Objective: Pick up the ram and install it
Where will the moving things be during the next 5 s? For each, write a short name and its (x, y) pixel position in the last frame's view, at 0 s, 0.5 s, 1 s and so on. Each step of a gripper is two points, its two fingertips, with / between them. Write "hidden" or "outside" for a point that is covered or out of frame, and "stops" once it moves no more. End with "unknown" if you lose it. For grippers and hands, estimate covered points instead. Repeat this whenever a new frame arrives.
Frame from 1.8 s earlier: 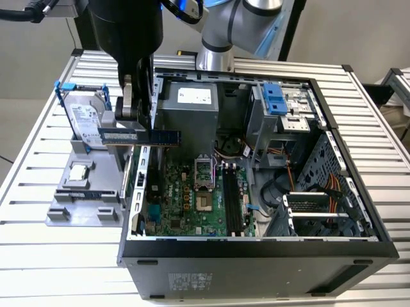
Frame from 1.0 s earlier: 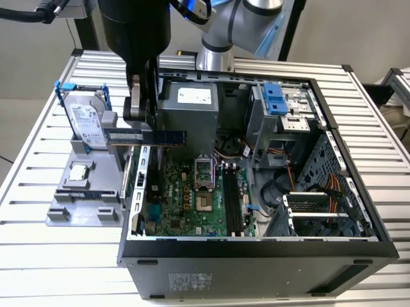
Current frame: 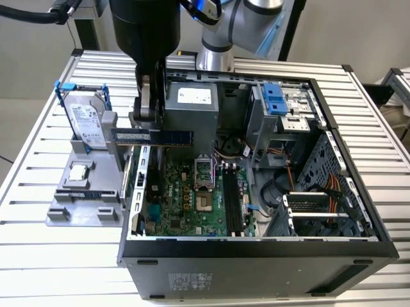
RAM stick with white label: (152, 138) (156, 138) (159, 138) (162, 138) (165, 138) (168, 138) (172, 138) (174, 138) (177, 138) (179, 138) (184, 138)
black robot gripper: (157, 139)/(158, 135) (160, 139)/(161, 135) (163, 139)/(164, 135) (167, 139)/(167, 135) (170, 139)/(170, 135) (173, 139)/(174, 135) (176, 139)/(177, 135) (179, 139)/(180, 135) (182, 139)/(182, 135) (184, 139)/(185, 135) (189, 139)/(190, 135)

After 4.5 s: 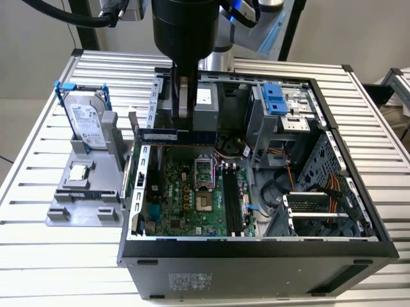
RAM stick with white label: (179, 138) (184, 138) (188, 138) (193, 138) (198, 138) (202, 137) (206, 135) (208, 129) (212, 125) (217, 123) (222, 121)
black robot gripper: (184, 139)/(185, 135) (189, 139)/(190, 135) (194, 139)/(195, 135) (199, 139)/(199, 135) (204, 139)/(204, 135) (208, 138)/(208, 134) (212, 136)/(212, 132) (215, 130)/(215, 126) (219, 126)/(219, 123) (224, 124)/(224, 120) (229, 122)/(228, 118)

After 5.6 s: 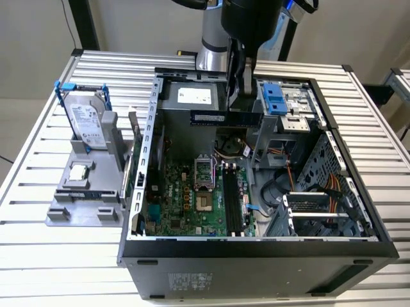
RAM stick with white label: (226, 118) (229, 116) (231, 113) (234, 111) (238, 111) (242, 111) (246, 111) stops
black robot gripper: (233, 120)/(233, 116) (236, 117)/(235, 113) (238, 114)/(238, 110) (242, 112)/(241, 108) (245, 112)/(245, 108) (249, 112)/(248, 108) (253, 112)/(252, 108) stops

